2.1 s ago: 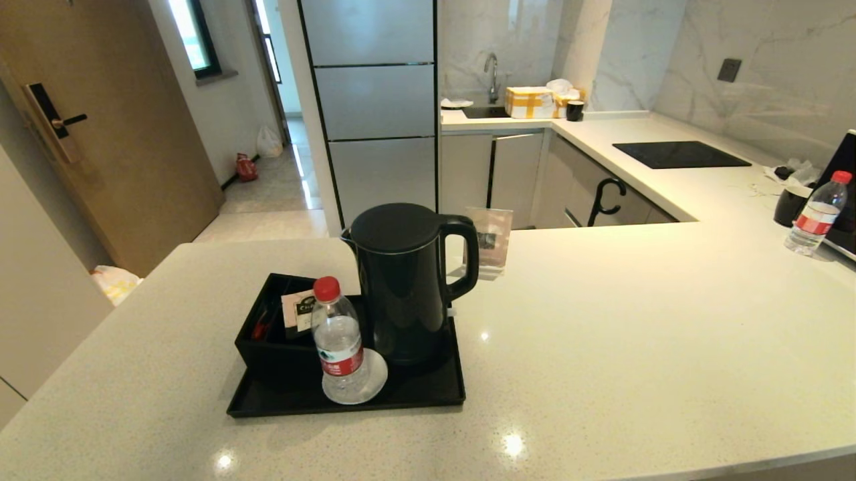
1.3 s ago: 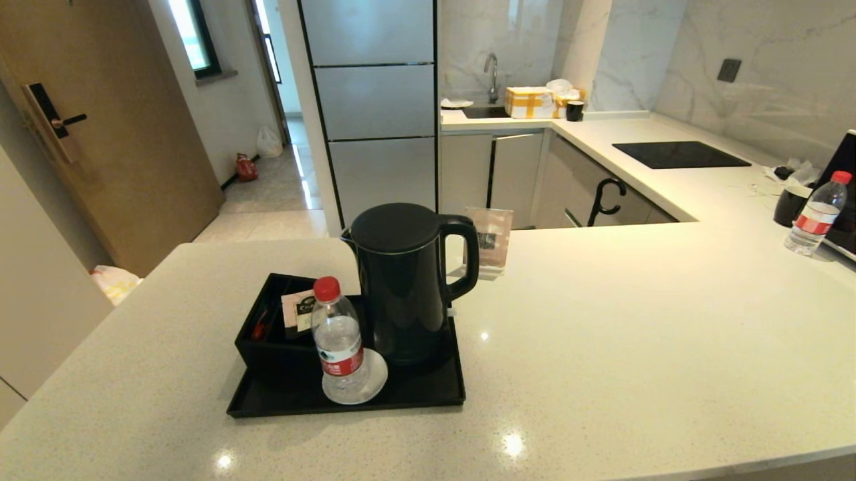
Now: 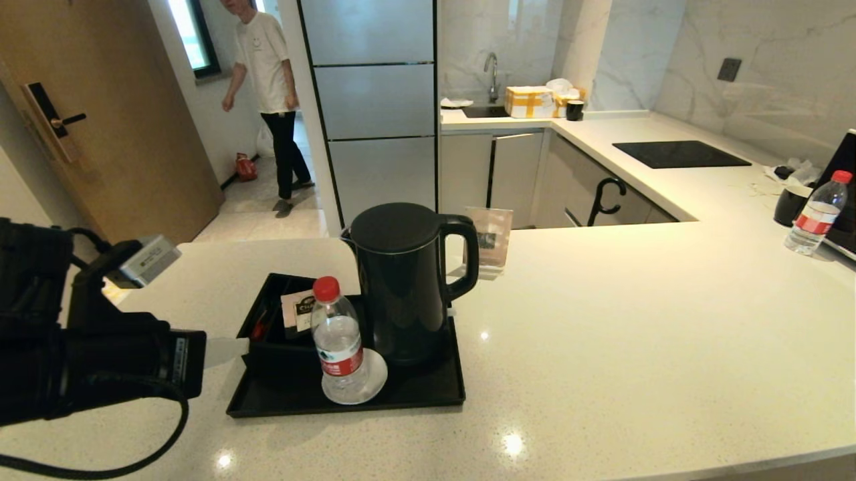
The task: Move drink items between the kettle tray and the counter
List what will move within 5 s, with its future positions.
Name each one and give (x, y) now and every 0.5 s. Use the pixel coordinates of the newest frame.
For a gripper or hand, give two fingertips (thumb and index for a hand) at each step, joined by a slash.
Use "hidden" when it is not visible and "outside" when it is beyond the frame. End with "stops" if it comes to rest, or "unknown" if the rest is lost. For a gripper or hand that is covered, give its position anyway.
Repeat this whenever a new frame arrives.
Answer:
clear water bottle with red cap: (340, 341) (341, 340) (342, 338) (343, 338) (347, 339) (300, 333) (218, 321) (135, 310) (99, 331) (116, 340) (118, 345)
hand on the left: (225, 107)/(226, 112) (185, 128)/(184, 134) (144, 149)/(142, 156) (86, 162)/(82, 169) outside outside outside outside outside outside outside
hand on the right: (288, 106)/(292, 110) (268, 117)/(273, 120) (249, 128)/(254, 131) (195, 165)/(201, 168) (114, 214)/(123, 219) outside outside outside outside outside outside
robot's left gripper: (243, 336)/(247, 336) (279, 340)/(314, 349) (316, 311)/(363, 324) (312, 316)/(366, 332) (336, 308)/(375, 320) (338, 322)/(367, 331) (250, 278)/(287, 281) (99, 285)/(146, 277) (78, 315)/(122, 307) (103, 324)/(141, 317) (95, 330)/(152, 319)

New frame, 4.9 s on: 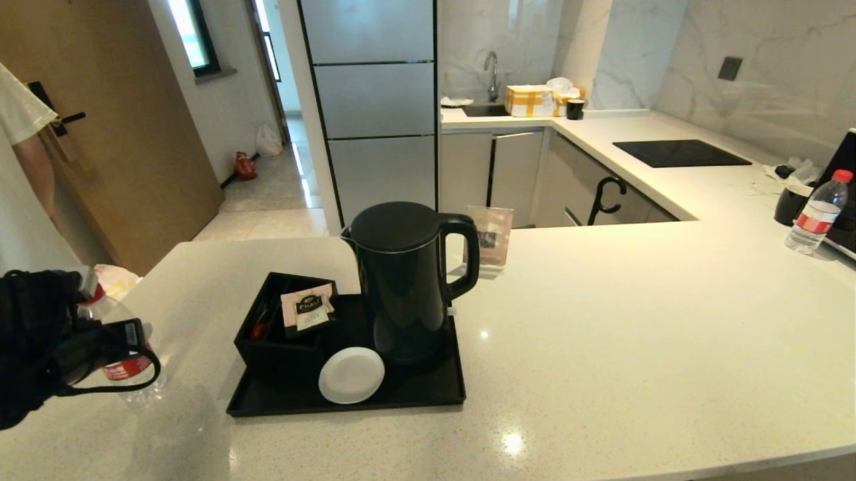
hand on the right: outside outside outside (168, 158)/(177, 164) (160, 165)/(170, 167) (155, 170)/(166, 170) outside outside outside outside outside
robot's left gripper: (97, 329)/(151, 320) (84, 332)/(155, 319) (47, 343)/(135, 326) (44, 375)/(100, 371) (98, 406)/(102, 407) (162, 414)/(164, 415) (180, 406)/(183, 407) (219, 337)/(259, 339) (264, 293)/(323, 299) (267, 293)/(328, 316) (281, 301)/(338, 332)

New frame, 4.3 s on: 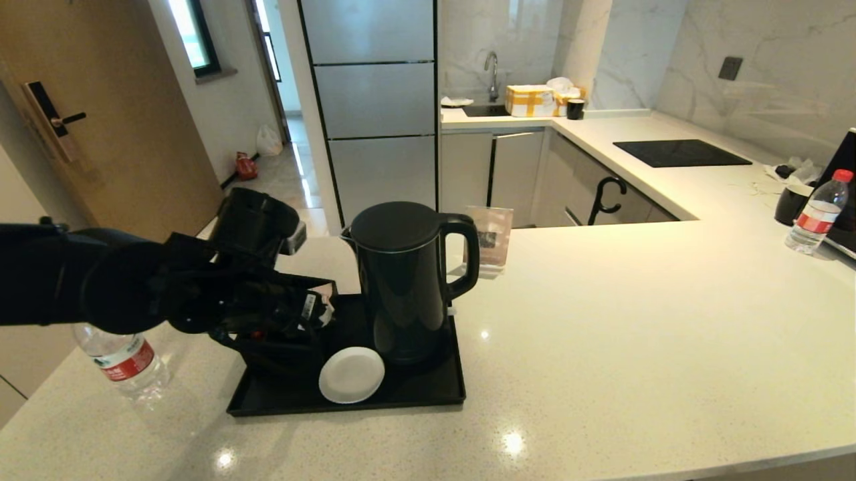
pink and black tea packet: (308, 310) hidden hidden hidden hidden (308, 310) (308, 310) (308, 310) (308, 309) (310, 305) (313, 293)
robot's left gripper: (268, 294)/(330, 306) (271, 298)/(331, 325) (289, 303)/(345, 335) (300, 290)/(354, 318) (301, 285)/(355, 310) (277, 304)/(334, 328) (274, 294)/(333, 313) (283, 295)/(340, 313) (288, 293)/(345, 310) (291, 289)/(349, 306) (307, 295)/(334, 303)

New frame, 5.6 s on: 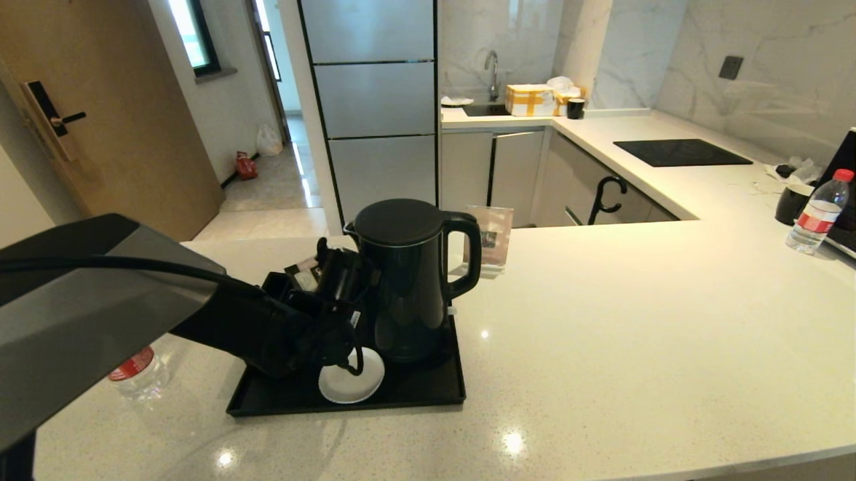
robot's left gripper: (320, 297)/(322, 297) (319, 293)/(321, 293) (274, 268)/(277, 268) (138, 263)/(142, 263) outside outside outside outside stops

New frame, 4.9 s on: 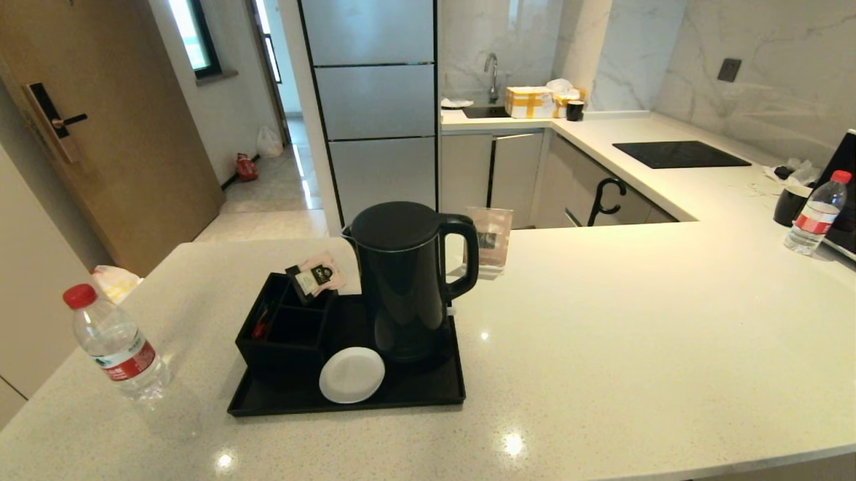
robot's right gripper: outside outside outside (660, 338)/(661, 337) (549, 292)/(550, 292) (505, 277)/(507, 276) (479, 272)/(510, 266) (467, 266)/(512, 259) (454, 247)/(505, 242) (443, 243)/(493, 239) (459, 242)/(478, 240)

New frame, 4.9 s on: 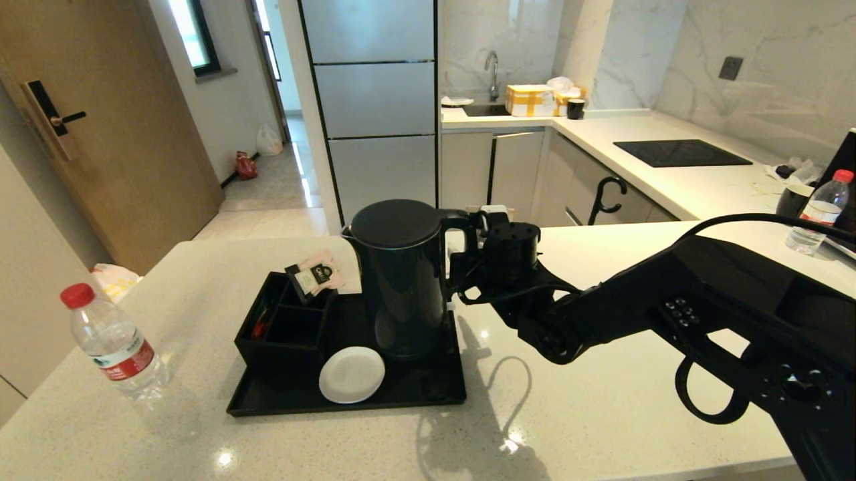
black electric kettle: (407, 277) (407, 273) (407, 269) (469, 251) (531, 232) (572, 239) (582, 255) stops
robot's right gripper: (454, 243)/(483, 240) (461, 242)/(473, 241) (459, 235)/(471, 235) (480, 213)/(493, 214) (582, 209)/(596, 210) (637, 217)/(651, 219) (628, 239)/(640, 240) (621, 241)/(658, 243) (625, 243)/(675, 247) (629, 242)/(685, 247) (633, 243)/(693, 249)

